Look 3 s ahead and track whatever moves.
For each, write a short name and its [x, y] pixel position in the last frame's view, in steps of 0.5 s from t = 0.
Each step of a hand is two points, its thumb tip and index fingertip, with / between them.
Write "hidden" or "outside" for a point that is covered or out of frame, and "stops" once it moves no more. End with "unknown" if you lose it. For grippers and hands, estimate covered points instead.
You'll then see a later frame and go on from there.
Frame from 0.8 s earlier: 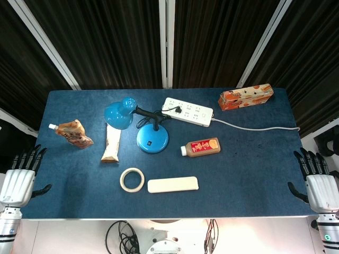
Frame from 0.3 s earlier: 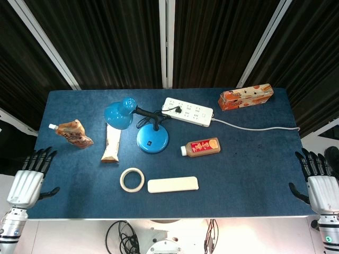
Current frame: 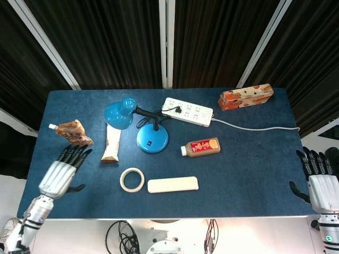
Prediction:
left robot hand: [85, 186]/[92, 150] [121, 176]/[132, 146] [135, 170]/[149, 143] [138, 167]/[151, 143] [140, 165]/[153, 143] [139, 166]/[152, 143] [137, 167]/[151, 142]
right robot hand: [291, 182]/[297, 151] [297, 181]/[306, 150] [303, 180]/[314, 149] [306, 179]/[317, 149] stops

